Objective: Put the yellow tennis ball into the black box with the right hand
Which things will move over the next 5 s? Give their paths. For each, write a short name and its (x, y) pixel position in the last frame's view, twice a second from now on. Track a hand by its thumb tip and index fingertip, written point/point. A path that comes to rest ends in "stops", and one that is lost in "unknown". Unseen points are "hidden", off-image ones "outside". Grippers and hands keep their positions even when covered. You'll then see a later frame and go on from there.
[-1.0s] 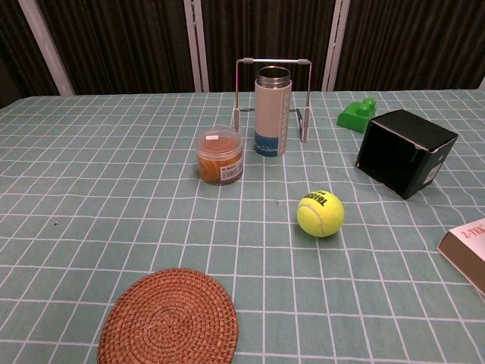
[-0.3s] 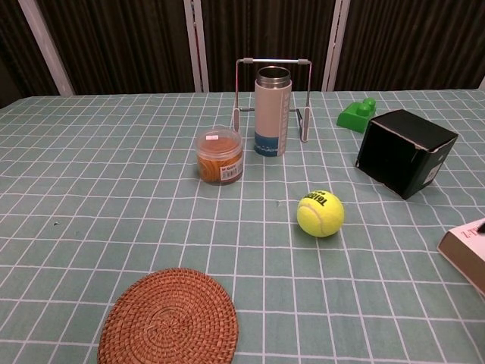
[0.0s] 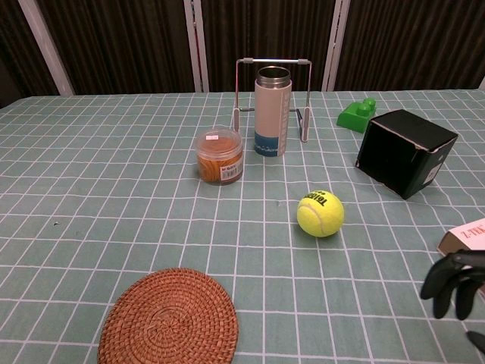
yellow tennis ball: (321, 214) (321, 214) (321, 214) (321, 214) (323, 211) (338, 200) (360, 190) (381, 181) (394, 171) (396, 161) (395, 153)
black five-fingered robot hand: (467, 334)/(422, 297) (362, 323)/(323, 278) (301, 300)/(273, 244) (285, 272)/(264, 220) (293, 251)/(275, 203) (305, 232)/(290, 184) (325, 215)/(310, 173) (348, 204)/(330, 165) (367, 195)/(346, 157) (375, 185)/(352, 147) (380, 181)/(355, 138)

